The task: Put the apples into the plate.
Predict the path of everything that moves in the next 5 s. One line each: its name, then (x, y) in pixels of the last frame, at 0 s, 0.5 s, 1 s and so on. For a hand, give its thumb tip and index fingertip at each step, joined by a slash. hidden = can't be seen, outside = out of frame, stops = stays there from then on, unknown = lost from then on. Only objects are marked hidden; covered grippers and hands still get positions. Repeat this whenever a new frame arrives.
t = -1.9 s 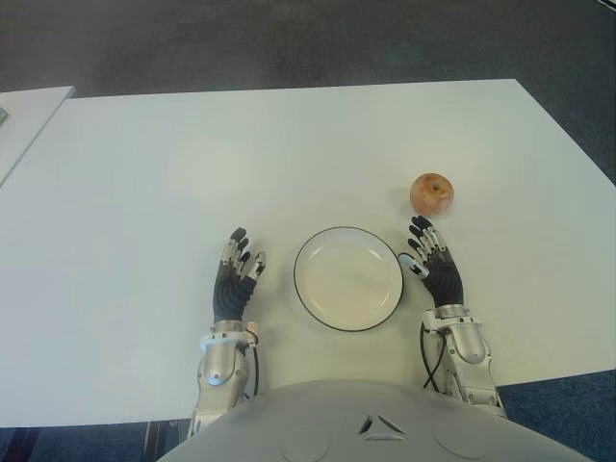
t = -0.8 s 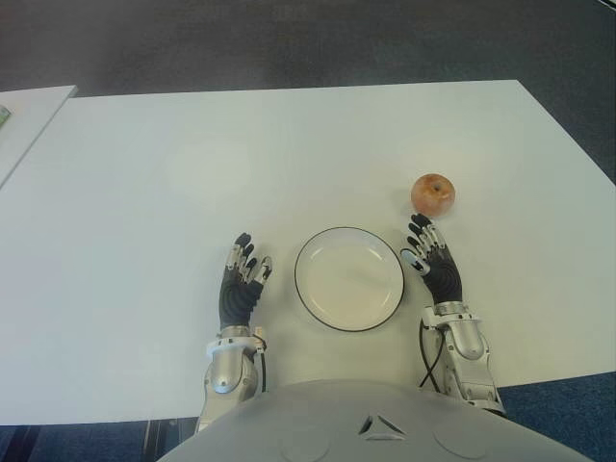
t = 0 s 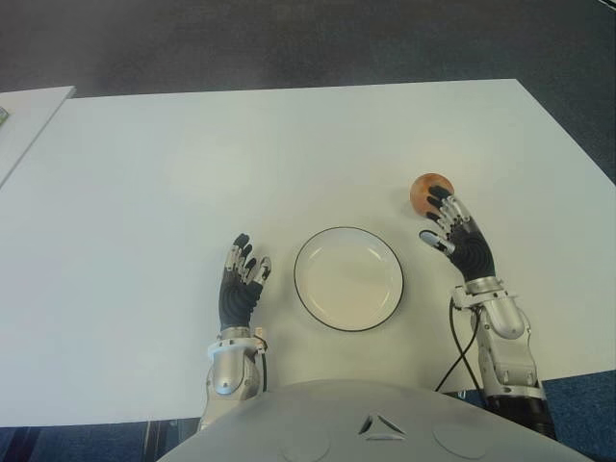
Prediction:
right robot hand: (421, 234)/(436, 187) (401, 240)/(417, 175) (399, 221)/(411, 159) (397, 203)/(405, 142) (400, 188)/(410, 133) (397, 187)/(409, 136) (398, 191)/(410, 141) (398, 192)/(410, 143) (397, 196)/(411, 150) (397, 199)/(412, 153) (398, 202)/(413, 155)

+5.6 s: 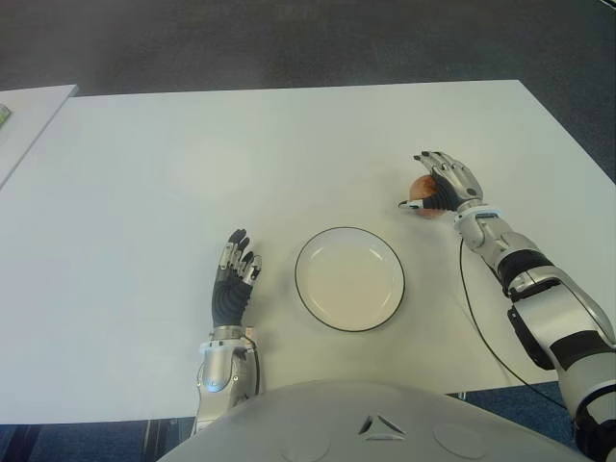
red-yellow apple: (431, 196) (435, 194) (438, 193) (438, 193) (438, 193) (438, 193) (437, 190) (432, 177) (421, 164) (397, 180) (370, 198)
right robot hand: (398, 205)/(414, 157) (403, 208)/(419, 160) (410, 212)/(423, 167) (412, 213)/(423, 172) (413, 213)/(423, 173) (413, 213)/(423, 174) (412, 212)/(422, 173) (407, 202)/(417, 159) (398, 192)/(404, 145) (378, 210)/(377, 161) (356, 234)/(346, 178)

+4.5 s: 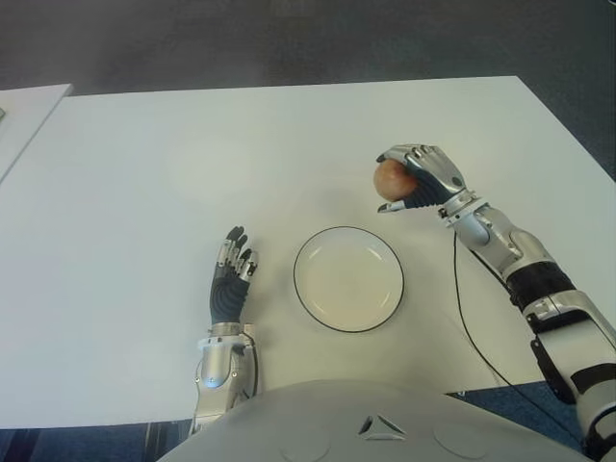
red-yellow apple: (397, 180) (370, 198) (357, 220) (356, 235) (356, 246) (355, 251) (354, 256) (353, 261) (353, 277) (351, 282) (333, 276)
right robot hand: (378, 210)/(377, 161) (356, 234)/(346, 178) (347, 258)/(330, 202) (349, 272)/(327, 218) (350, 284)/(327, 230) (350, 289)/(326, 236) (349, 294)/(325, 242) (348, 299)/(324, 248) (350, 311)/(324, 255) (349, 313)/(317, 251) (347, 312)/(310, 244)

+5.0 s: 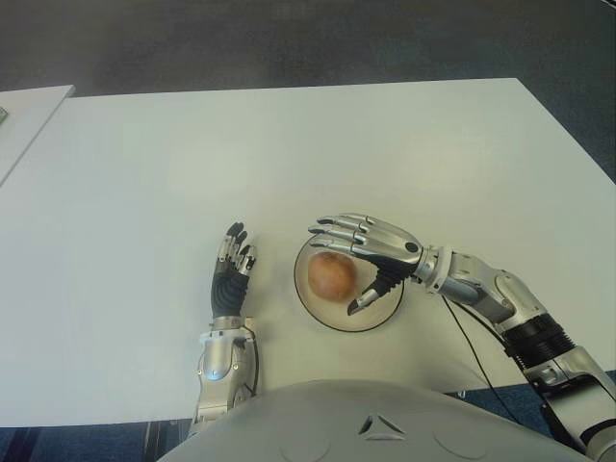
red-yellow apple: (333, 276) (321, 268) (335, 275) (342, 281) (341, 290) (338, 299) stops
left robot hand: (253, 246)/(231, 231) (251, 245)/(229, 230) (250, 245)/(228, 230) (245, 246)/(223, 232) (242, 246)/(219, 232) (239, 246)/(216, 232) (236, 245)/(214, 232) (234, 244)/(213, 231) (236, 244)/(214, 231) (250, 249)/(224, 231) (261, 247)/(240, 229)
right robot hand: (347, 312)/(310, 244) (345, 301)/(310, 231) (362, 225)/(364, 175) (388, 208)/(389, 169) (391, 216)/(393, 178) (390, 230)/(393, 191) (391, 226)/(398, 187) (392, 223)/(403, 185) (398, 218)/(415, 181) (403, 212)/(424, 184) (406, 209)/(425, 187)

